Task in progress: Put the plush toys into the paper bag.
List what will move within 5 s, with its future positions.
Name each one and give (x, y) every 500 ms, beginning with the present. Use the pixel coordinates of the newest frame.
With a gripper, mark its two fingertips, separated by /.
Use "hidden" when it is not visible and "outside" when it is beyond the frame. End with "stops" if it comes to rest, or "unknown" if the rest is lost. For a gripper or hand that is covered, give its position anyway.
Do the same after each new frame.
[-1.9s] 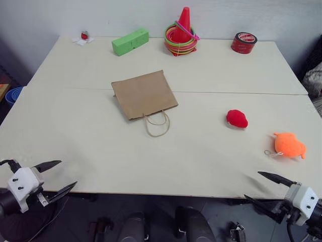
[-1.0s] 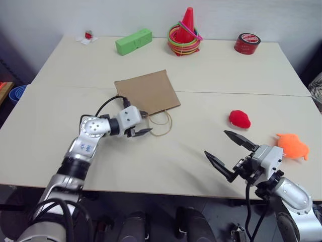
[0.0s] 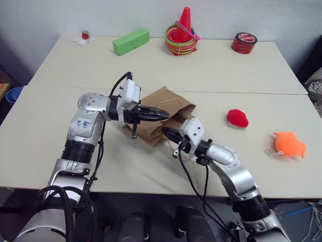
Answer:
brown paper bag: (160, 117) (156, 115) (152, 113) (147, 129) (154, 130) (152, 129) (150, 128) (148, 131) (147, 133) (144, 134) (142, 134)
orange plush toy: (289, 145) (288, 144) (286, 143) (286, 143) (296, 149) (293, 148) (291, 147) (216, 139) (168, 139) (168, 138) (164, 140)
red plush toy: (237, 118) (236, 118) (234, 117) (234, 117) (243, 121) (243, 121) (242, 120) (240, 120) (237, 118) stops
left gripper: (170, 114)/(170, 116) (162, 88)/(163, 90) (157, 67)/(158, 70) (168, 99)/(168, 101) (168, 108)/(168, 110) (166, 111)/(166, 113) (165, 113)/(165, 116) (163, 114)/(163, 116) (167, 115)/(167, 118) (165, 115)/(165, 118) (163, 111)/(163, 113)
right gripper: (163, 129)/(162, 130) (159, 131)/(157, 132) (155, 132)/(154, 134) (167, 133)/(160, 145) (284, 149)/(257, 161) (285, 145)/(267, 154) (287, 141)/(278, 147) (212, 131)/(208, 139) (163, 132)/(159, 140) (173, 122)/(166, 139) (250, 143)/(232, 156)

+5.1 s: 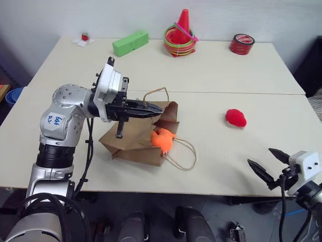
brown paper bag: (141, 134) (141, 136) (137, 134) (132, 133) (130, 132) (129, 133) (136, 129) (164, 119) (175, 112) (179, 111) (180, 111)
orange plush toy: (163, 140) (164, 140) (159, 140) (155, 140) (154, 138) (152, 136) (154, 135) (168, 122) (173, 122) (174, 120) (175, 119)
red plush toy: (236, 118) (234, 117) (204, 120) (174, 123) (151, 125) (148, 126) (149, 126) hidden (183, 116) hidden hidden
left gripper: (163, 109)/(163, 112) (160, 116)/(160, 118) (159, 116)/(159, 118) (158, 116)/(158, 118) (155, 116)/(155, 118) (152, 117)/(152, 119) (153, 112)/(153, 114) (154, 90)/(154, 93) (154, 83)/(156, 89) (136, 99)/(143, 117) (148, 106)/(158, 128)
right gripper: (269, 149)/(248, 160) (237, 109)/(224, 122) (205, 113)/(196, 125) (173, 117)/(167, 128) (149, 116)/(146, 127) (179, 125)/(171, 134) (172, 138)/(171, 141) (198, 116)/(197, 118) (218, 110)/(216, 113) (230, 123)/(224, 135) (229, 145)/(226, 152)

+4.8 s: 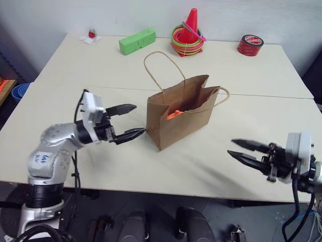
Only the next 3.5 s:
brown paper bag: (180, 111) (179, 110) (178, 110) (178, 110) (176, 108) (181, 110) (181, 127) (178, 127)
left gripper: (137, 106)/(146, 129) (164, 106)/(176, 128) (141, 103)/(152, 123) (146, 103)/(157, 123) (152, 105)/(164, 121) (163, 111)/(167, 116) (161, 124)/(163, 127) (132, 118)/(135, 134)
right gripper: (231, 140)/(227, 151) (226, 151)/(225, 153) (208, 150)/(207, 152) (170, 132)/(170, 134) (159, 124)/(158, 126) (171, 134)/(170, 136) (222, 152)/(221, 154) (249, 142)/(243, 159)

